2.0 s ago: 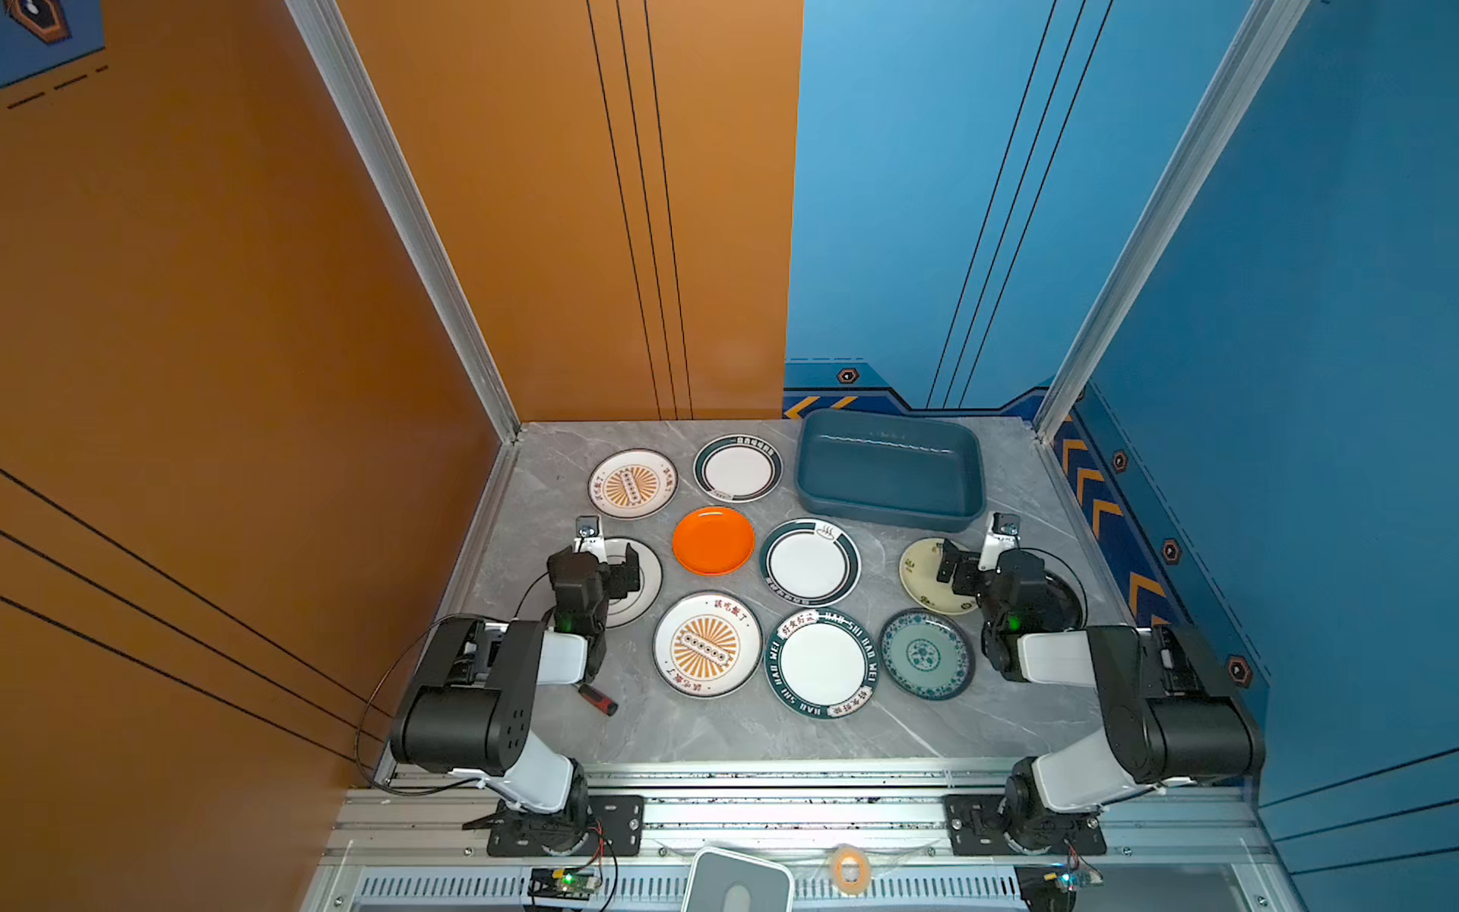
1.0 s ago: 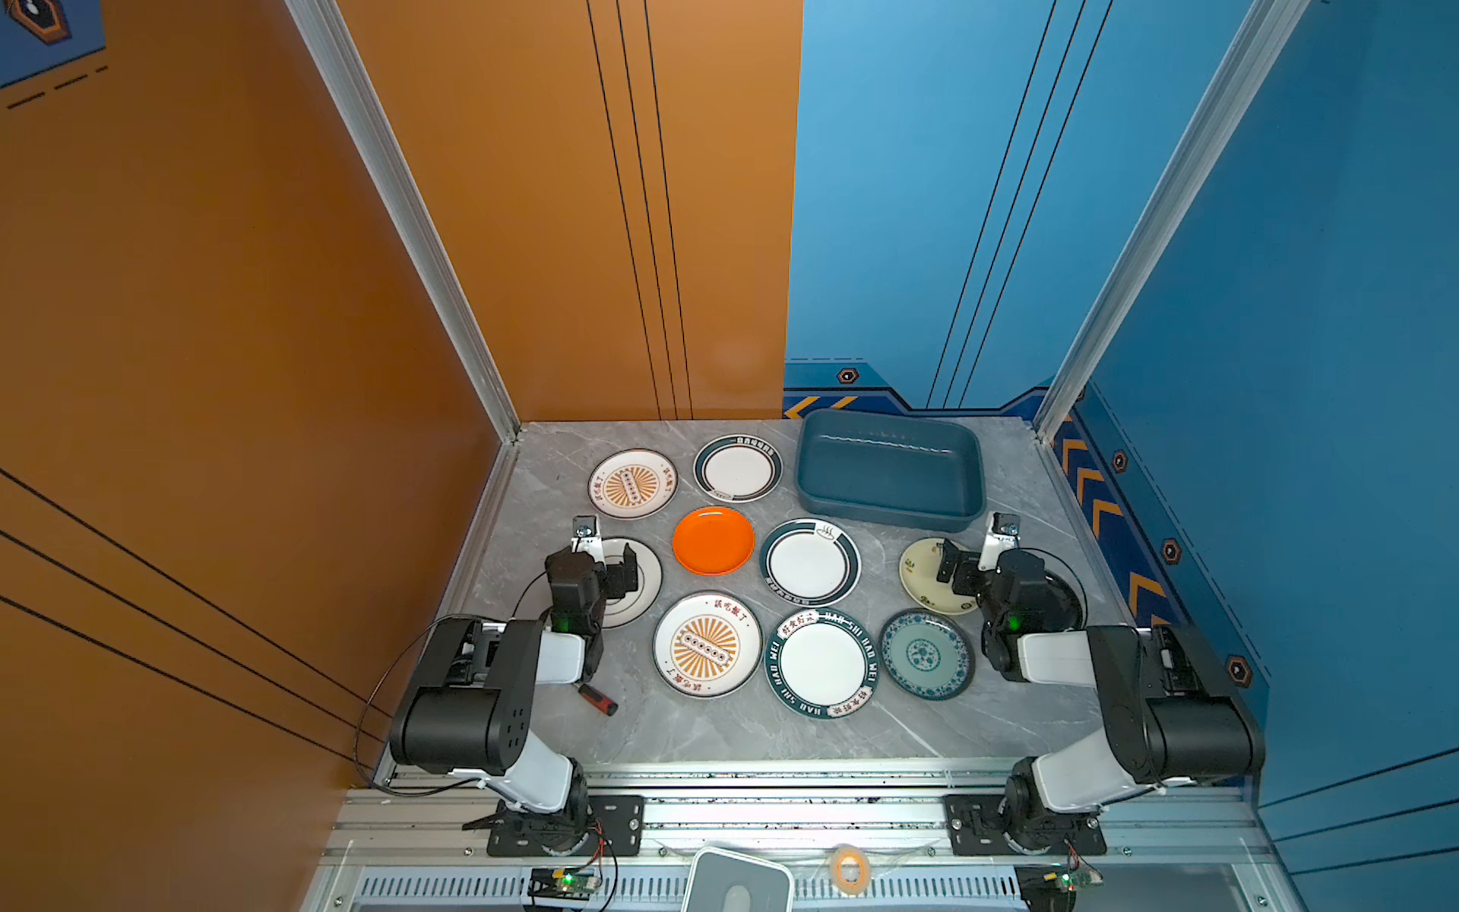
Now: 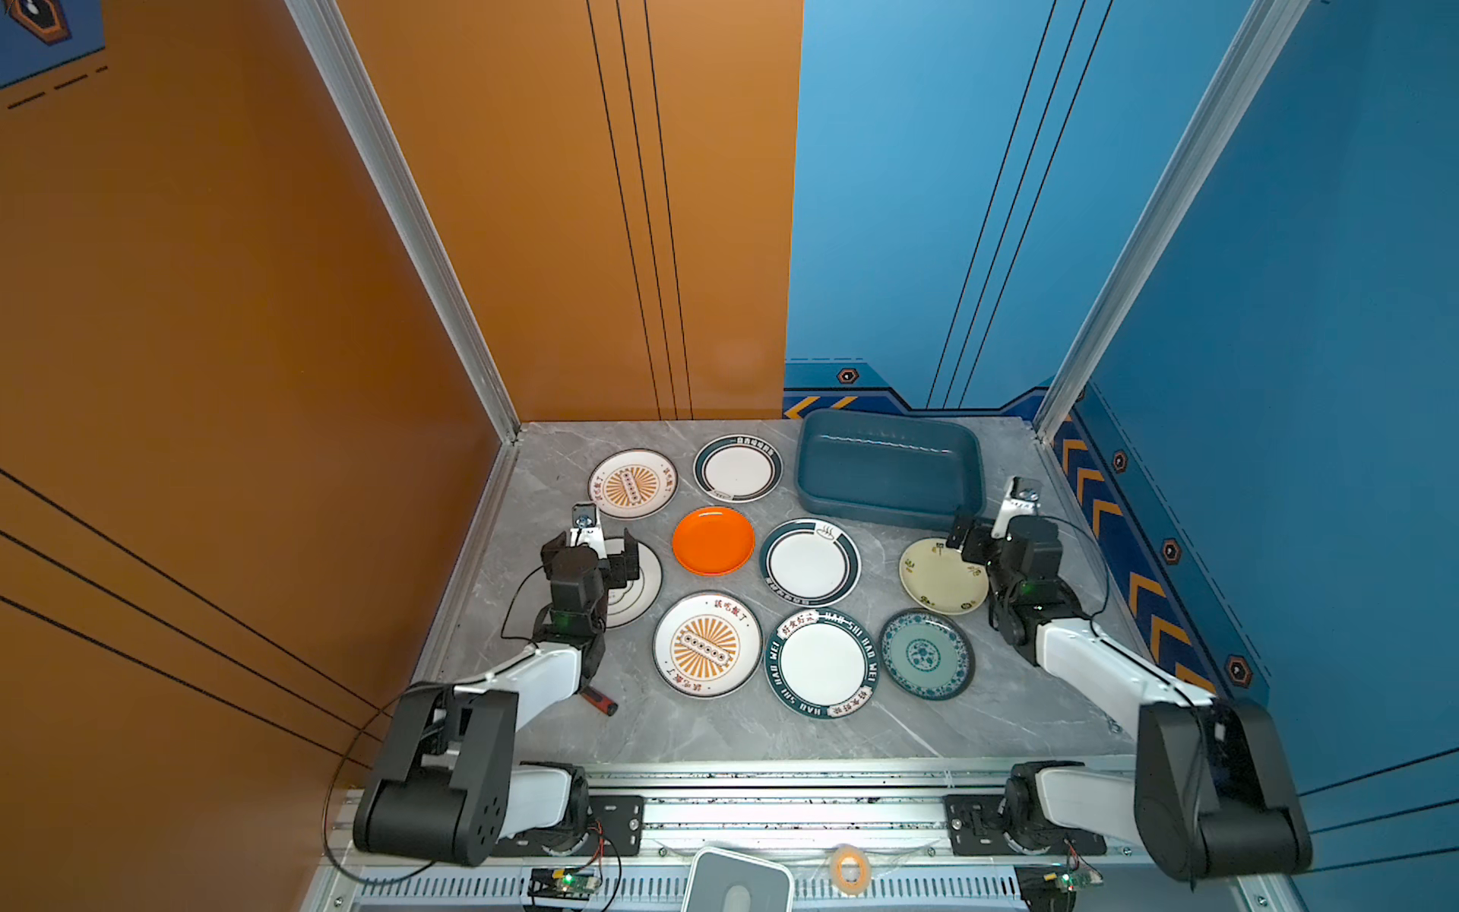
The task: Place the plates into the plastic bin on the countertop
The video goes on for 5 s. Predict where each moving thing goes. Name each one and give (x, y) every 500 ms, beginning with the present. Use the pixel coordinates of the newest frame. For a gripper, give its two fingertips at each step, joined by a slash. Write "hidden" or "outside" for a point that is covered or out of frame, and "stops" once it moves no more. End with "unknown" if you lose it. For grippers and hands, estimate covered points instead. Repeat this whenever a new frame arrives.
orange plate: (714, 540) (714, 540) (714, 540) (714, 540) (714, 540) (715, 539) (718, 535) (719, 530) (738, 518) (767, 531) (773, 526)
robot's left gripper: (567, 535)/(626, 532) (574, 491)/(632, 478) (640, 500)/(671, 488) (669, 529)/(687, 519) (670, 533)/(686, 525) (675, 537)/(686, 532) (684, 535)/(686, 534) (678, 527)/(680, 526) (703, 518)/(706, 517) (728, 528)/(730, 527) (734, 527)/(736, 526)
robot's right gripper: (960, 509)/(1019, 520) (958, 519)/(1008, 543) (928, 538)/(976, 559) (920, 543)/(969, 563) (918, 546)/(966, 567) (918, 550)/(966, 571) (918, 552)/(966, 574) (898, 555)/(943, 574) (815, 536)/(852, 548) (781, 528)/(806, 538) (783, 518)/(786, 520)

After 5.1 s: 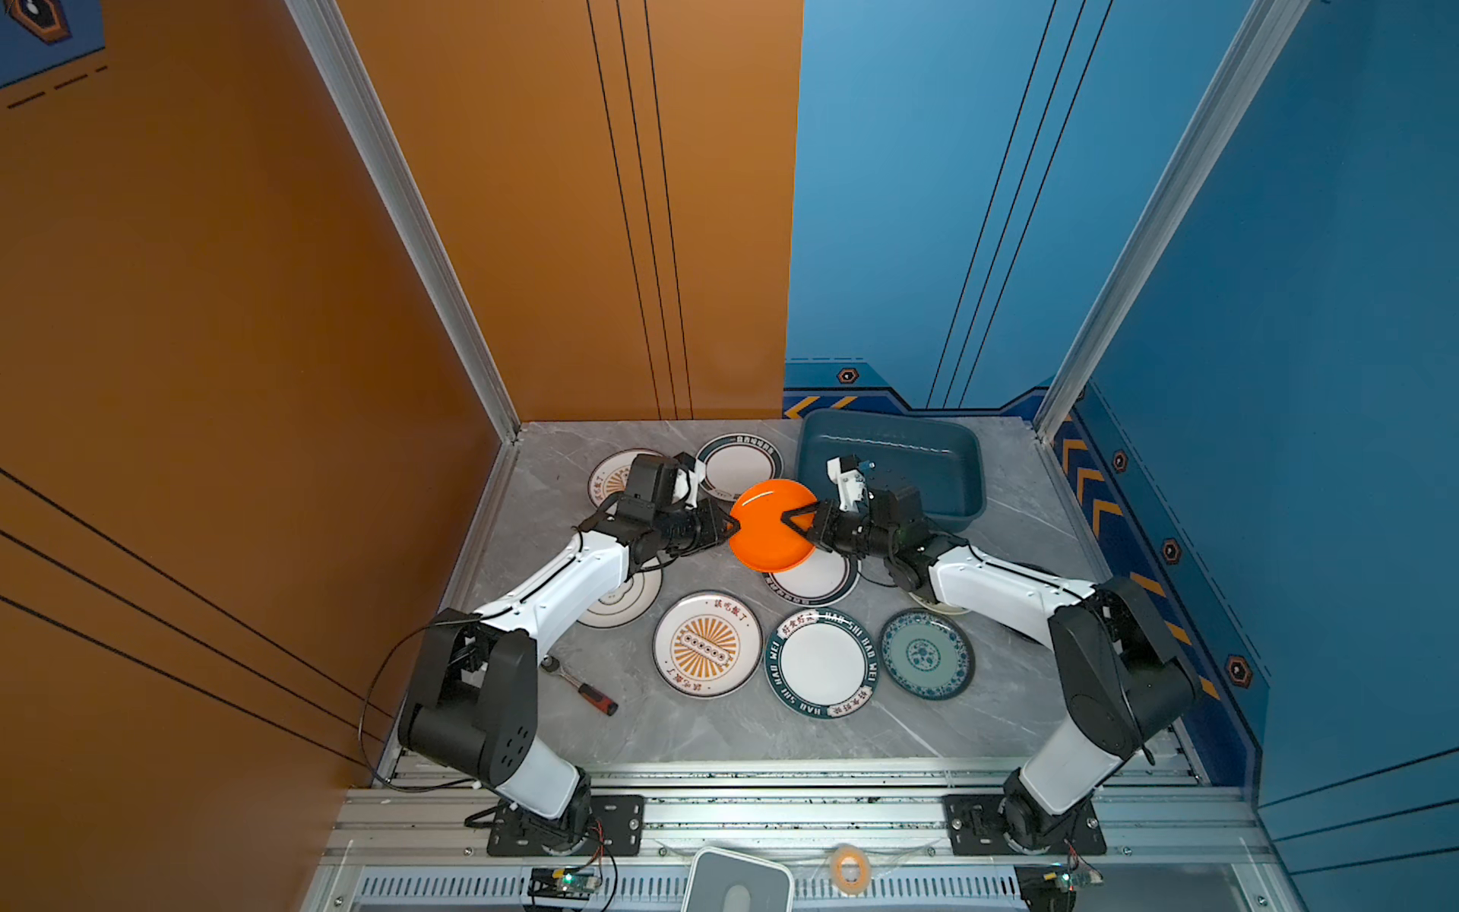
orange plate: (773, 524) (878, 479) (926, 456) (923, 479) (916, 486) (916, 486) (916, 486) (916, 486) (923, 487) stops
robot's left gripper: (732, 529)/(741, 526) (721, 530)/(763, 519) (720, 529)/(760, 517) (720, 537)/(761, 525) (720, 539)/(761, 527) (724, 547)/(765, 537) (743, 564)/(777, 558) (750, 561)/(782, 557) stops
robot's right gripper: (784, 518)/(787, 520) (888, 472)/(891, 475) (939, 453)/(943, 456) (937, 474)/(942, 478) (945, 480)/(959, 489) (938, 477)/(954, 485) (866, 450)/(883, 457) (842, 449)/(857, 456) (852, 476)/(868, 482) (875, 486)/(892, 490) (870, 440)/(886, 447)

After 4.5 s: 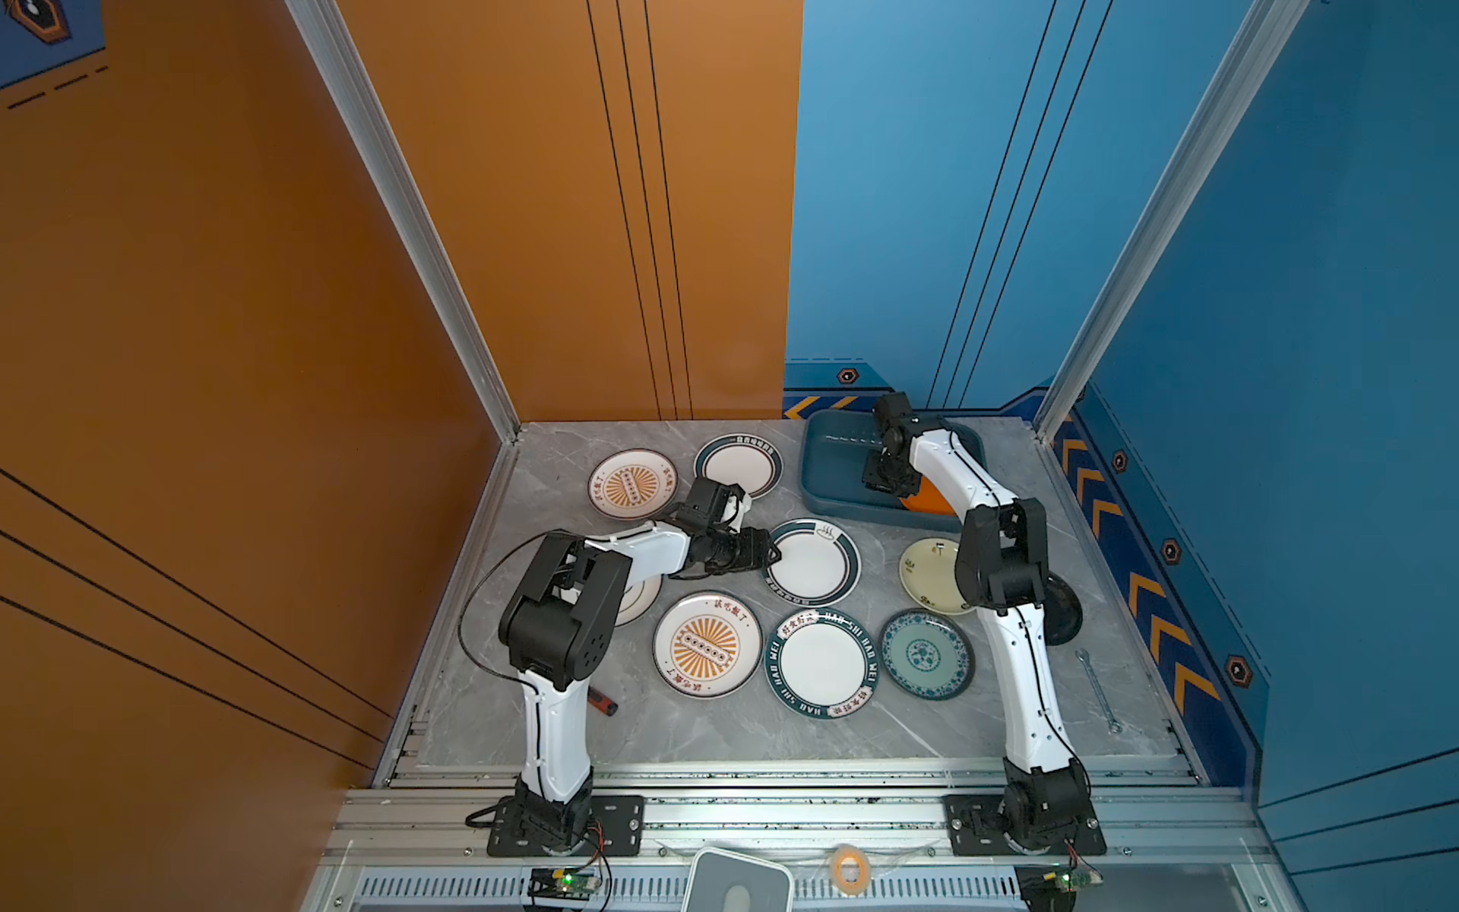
white plate with dark rim: (809, 561) (812, 561) (815, 561) (820, 572) (813, 571) (803, 562) (805, 543) (809, 538) (807, 534) (828, 499) (869, 456)
robot's left gripper: (750, 561)/(782, 557) (756, 562)/(784, 558) (767, 563)/(779, 561) (777, 560)/(779, 559) (766, 555)/(768, 555) (756, 545)/(759, 545) (756, 529)/(758, 528) (760, 524)/(762, 523) (756, 526)/(758, 525) (745, 533)/(776, 524) (714, 547)/(752, 537)
robot's right gripper: (875, 486)/(892, 490) (870, 440)/(886, 447) (885, 454)/(902, 462) (916, 519)/(936, 527) (896, 555)/(918, 563) (863, 567)/(882, 574) (853, 562)/(871, 569) (836, 554)/(850, 561) (832, 542)/(836, 545) (854, 499)/(855, 500) (899, 452)/(901, 454)

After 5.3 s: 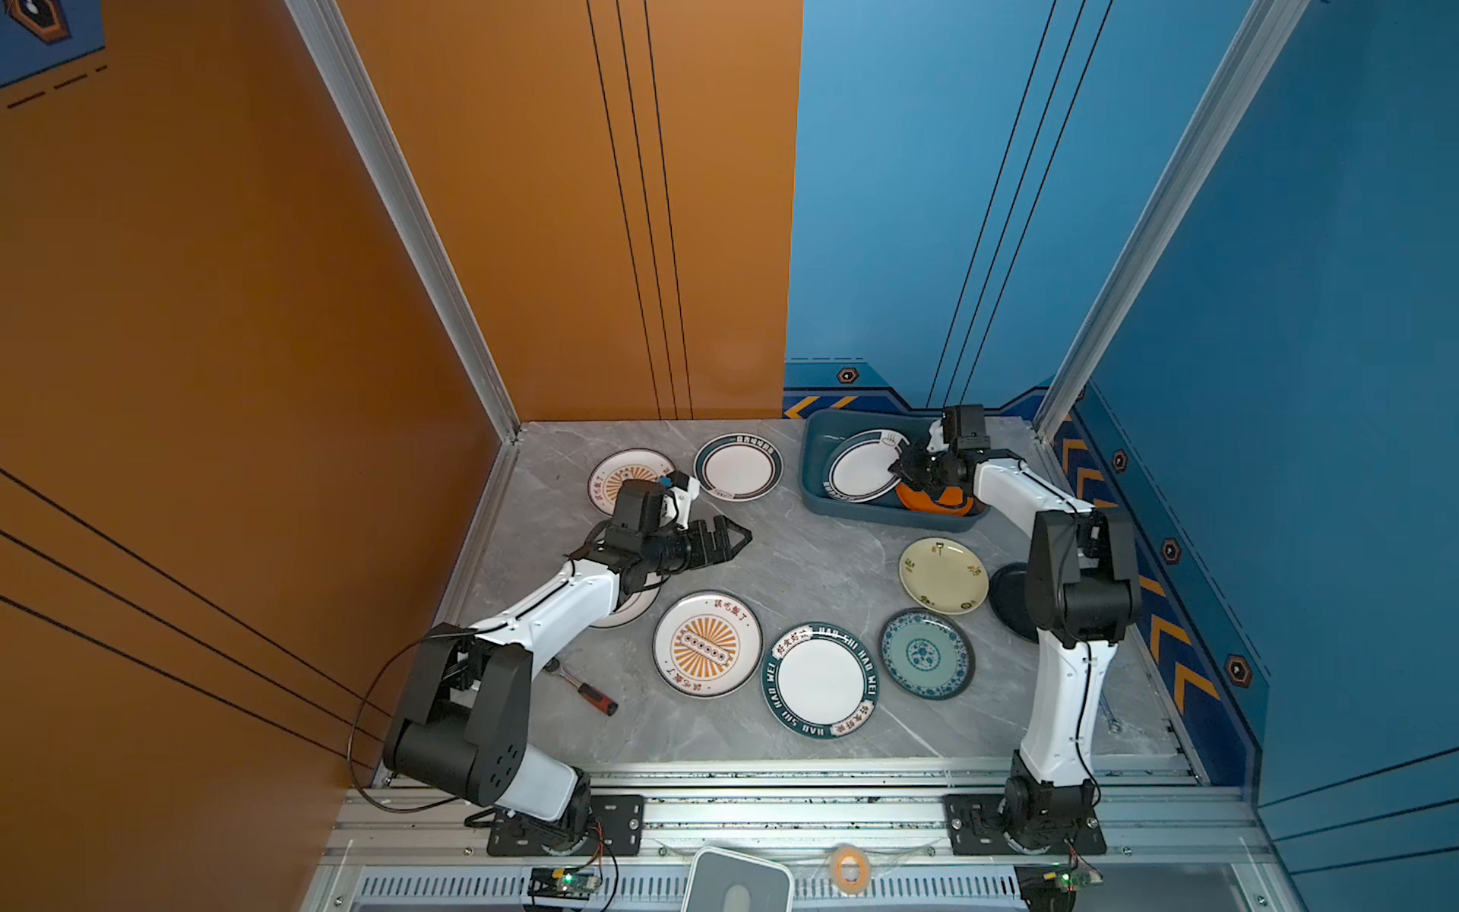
robot's left gripper: (713, 548)/(751, 537) (707, 557)/(748, 546) (711, 564)/(754, 554) (722, 565)/(766, 560) (732, 569)/(776, 567) (760, 590)/(805, 600) (791, 601)/(831, 613) (845, 584)/(883, 587) (884, 583)/(917, 581) (895, 576)/(916, 575) (902, 572)/(915, 571)
robot's right gripper: (893, 468)/(894, 470) (883, 467)/(885, 468) (877, 470)/(884, 478) (875, 454)/(894, 465) (884, 465)/(904, 474) (922, 470)/(945, 479) (932, 551)/(955, 562) (970, 559)/(993, 572) (986, 566)/(1007, 581) stops

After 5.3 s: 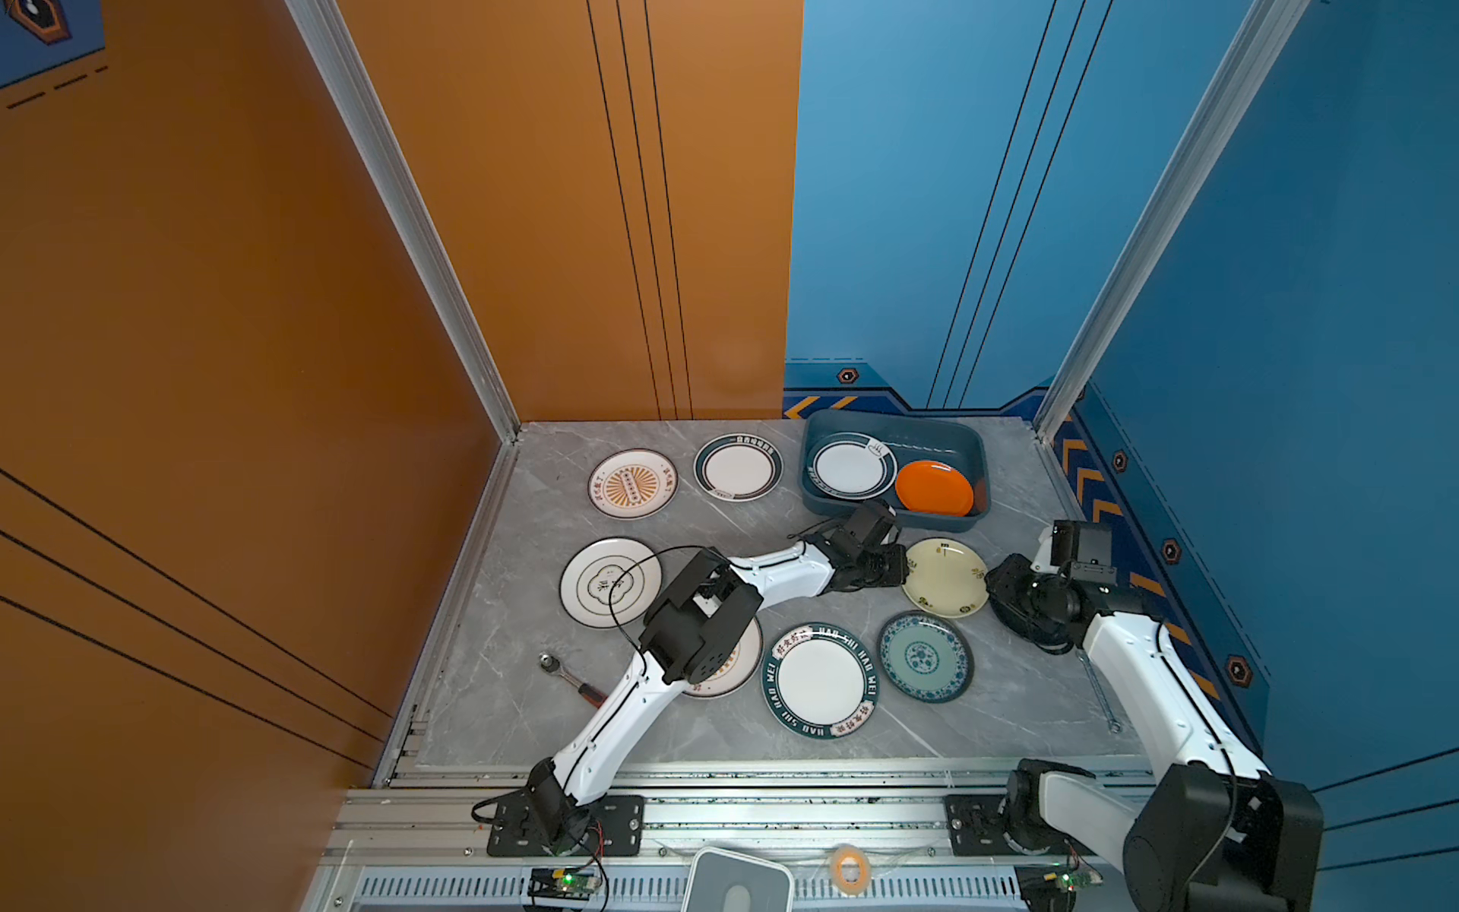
cream plate: (944, 577) (939, 586) (896, 573) (888, 564) (889, 556) (896, 528) (923, 483) (936, 478) (935, 483) stops
robot's left gripper: (905, 573)/(910, 573) (899, 572)/(901, 572) (855, 564)/(857, 563) (852, 548)/(854, 547) (850, 545)/(853, 545) (835, 551)/(855, 547) (771, 559)/(818, 562) (731, 574)/(780, 576) stops
robot's right gripper: (987, 577)/(1007, 592) (987, 577)/(1007, 593) (969, 578)/(989, 594) (923, 572)/(940, 584) (913, 563)/(918, 567) (916, 548)/(918, 550) (969, 467)/(972, 469) (964, 477)/(967, 480) (960, 486)/(963, 488) (958, 493)/(968, 500) (961, 492)/(978, 503)

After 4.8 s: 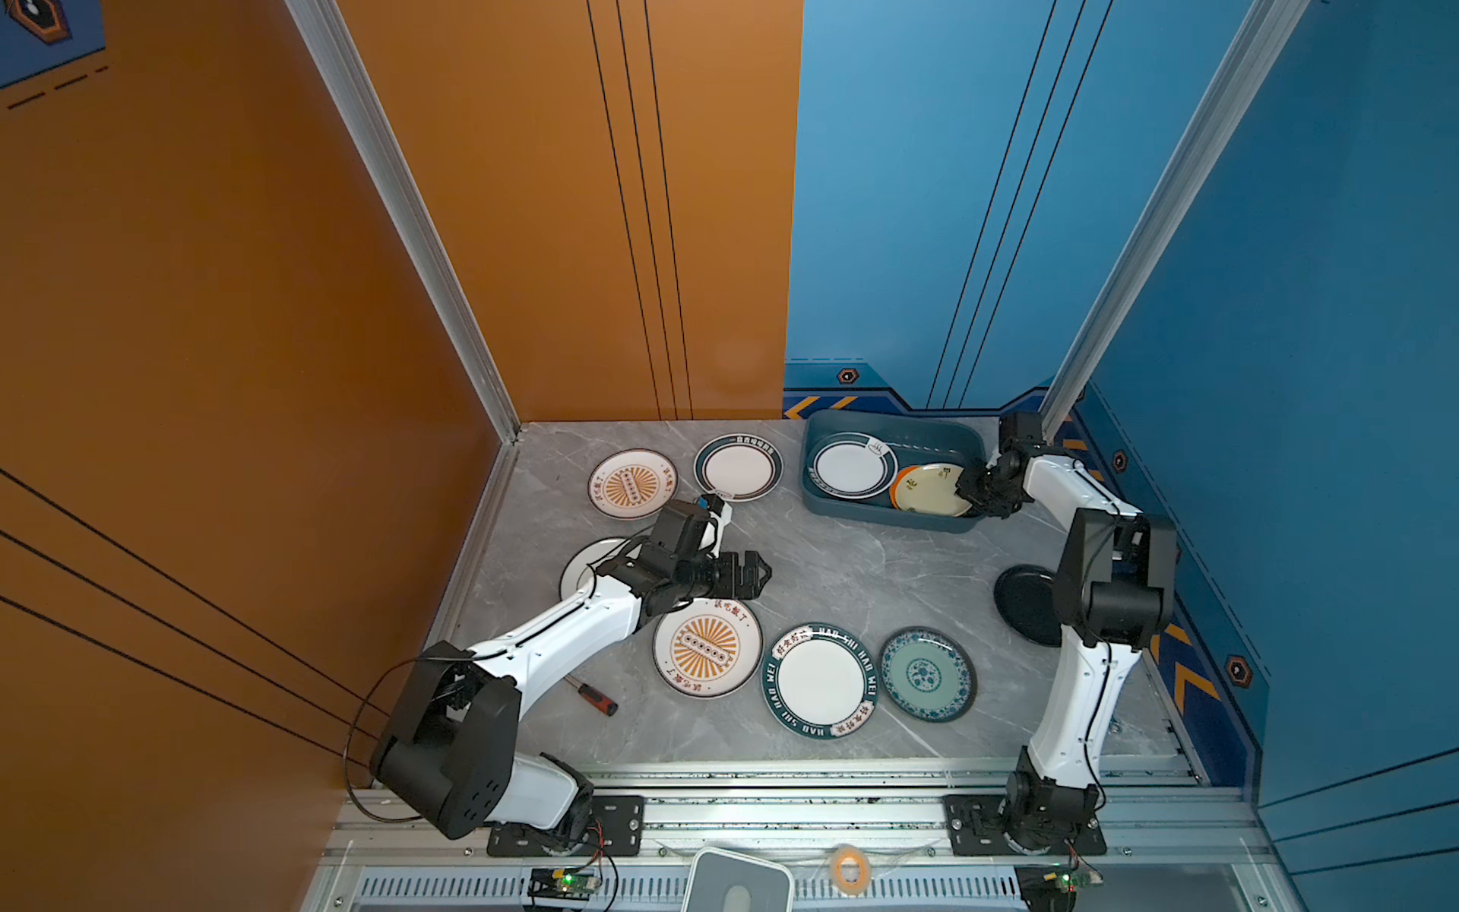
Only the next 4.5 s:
robot's left gripper: (720, 572)/(769, 572) (720, 572)/(769, 573) (721, 573)/(770, 575) (740, 595)/(787, 606) (778, 608)/(817, 627) (789, 613)/(823, 630) (770, 568)/(808, 580) stops
robot's right gripper: (958, 493)/(972, 502) (966, 494)/(987, 507) (966, 488)/(992, 496) (1013, 477)/(1042, 487) (993, 531)/(1021, 544) (926, 567)/(951, 577) (867, 680)/(889, 688) (860, 703)/(881, 714) (856, 706)/(876, 717) (856, 706)/(865, 712)

